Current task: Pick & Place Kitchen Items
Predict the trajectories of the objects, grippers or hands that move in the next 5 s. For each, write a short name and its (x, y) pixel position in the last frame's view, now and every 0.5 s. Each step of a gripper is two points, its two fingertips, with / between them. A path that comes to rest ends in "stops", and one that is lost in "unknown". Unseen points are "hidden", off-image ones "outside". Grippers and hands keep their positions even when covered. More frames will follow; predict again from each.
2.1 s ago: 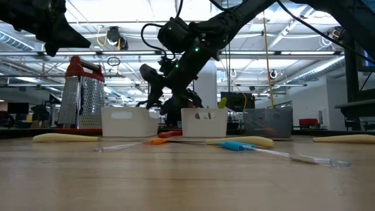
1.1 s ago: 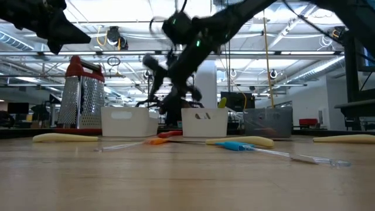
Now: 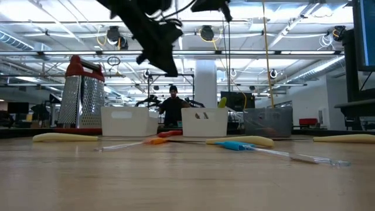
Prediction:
robot's left gripper: (176, 75)/(177, 75) (178, 106)/(179, 105) (176, 112)/(178, 111) (178, 111)/(179, 110) (177, 111)/(180, 110) (171, 113)/(184, 109) (171, 112)/(185, 107) (163, 115)/(179, 110) (163, 123)/(179, 120) (164, 136)/(179, 133) (170, 135)/(173, 134)
robot's right gripper: (193, 10)/(193, 11) outside (224, 1)/(224, 1) (226, 4)/(226, 4) (232, 18)/(232, 18) (259, 29)/(259, 29) (263, 28)/(263, 28) (261, 31)/(261, 31) stops

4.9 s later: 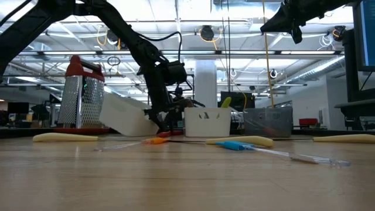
red-handled kitchen tool: (171, 134) (172, 129) (175, 104) (186, 102) (196, 100) (205, 100) (207, 108) stops
robot's left gripper: (169, 135)/(174, 134) (172, 133)/(173, 133) (175, 104)/(176, 104) (200, 76)/(201, 76) (206, 92)/(207, 91) (204, 101)/(207, 99) (204, 91)/(211, 81) (156, 73)/(168, 67) (115, 77)/(123, 79) (109, 95)/(110, 98) (107, 105)/(102, 108)

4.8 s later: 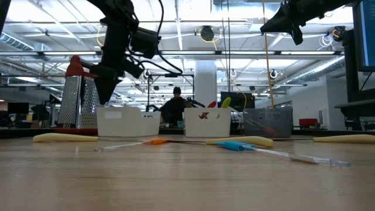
robot's left gripper: (104, 101)/(101, 103) (116, 109)/(111, 112) (127, 115)/(122, 117) (138, 114)/(135, 115) (135, 115)/(133, 115) (147, 112)/(149, 111) (153, 109)/(156, 109) (154, 107)/(157, 108) (158, 65)/(163, 61) (127, 80)/(127, 75) (86, 108)/(83, 109)

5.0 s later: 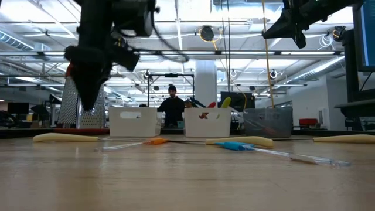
cream-handled knife: (87, 138) (87, 138) (86, 139) (86, 139) (87, 138) (117, 115) (179, 60) (186, 40) (165, 53) (147, 65) (137, 79)
robot's left gripper: (86, 108)/(83, 109) (64, 132)/(58, 137) (62, 148)/(56, 153) (67, 150)/(64, 152) (72, 146)/(71, 147) (102, 126)/(102, 124) (183, 60)/(184, 56) (192, 37)/(193, 33) (175, 50)/(176, 46) (140, 68)/(143, 66) (135, 82)/(138, 81)
robot's right gripper: (264, 38)/(264, 38) (264, 38)/(264, 38) (264, 38)/(264, 38) (264, 38)/(264, 38) (264, 38)/(264, 38) (264, 38)/(264, 38) (256, 34)/(256, 34) (237, 32)/(237, 32) (234, 30)/(234, 30) stops

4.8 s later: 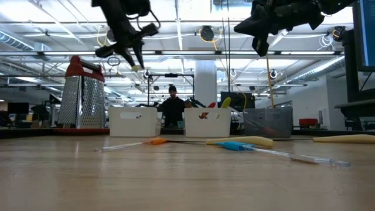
cream-handled knife: (139, 72) (133, 90) (128, 105) (135, 107) (138, 113) (138, 120) stops
robot's left gripper: (138, 71)/(141, 70) (123, 93)/(128, 92) (120, 100)/(125, 100) (132, 103)/(137, 102) (124, 104)/(136, 102) (130, 104)/(141, 101) (141, 79)/(151, 74) (163, 58)/(173, 49) (167, 45)/(176, 36) (179, 39)/(187, 28) (174, 72)/(184, 63)
robot's right gripper: (234, 30)/(234, 30) (235, 29)/(235, 29) (237, 26)/(237, 26) (238, 27)/(238, 27) (238, 27)/(238, 27) (238, 27)/(238, 28) (241, 32)/(241, 32) (243, 36)/(243, 36) (244, 38)/(244, 38) (293, 87)/(293, 87) (300, 94)/(300, 95)

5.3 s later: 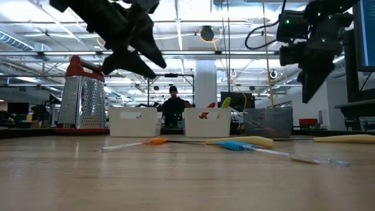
cream-handled knife: (326, 139) (326, 139) (326, 139) (326, 139) (326, 139) (329, 139) (342, 139) (345, 128) (326, 90) (233, 15) (192, 21)
robot's left gripper: (159, 78)/(168, 67) (135, 73)/(142, 62) (128, 79)/(135, 68) (128, 80)/(135, 68) (128, 80)/(135, 68) (127, 80)/(134, 68) (125, 81)/(132, 70) (124, 82)/(131, 72) (105, 100)/(112, 92) (113, 77)/(117, 67) (144, 10)/outside
robot's right gripper: (308, 98)/(306, 102) (312, 109)/(310, 111) (323, 122)/(318, 123) (332, 126)/(322, 125) (351, 146)/(339, 142) (363, 151)/(360, 150) (358, 137)/(355, 137) (367, 127)/(365, 127) (362, 90)/(361, 94) (228, 14)/(228, 19) (188, 19)/(187, 23)

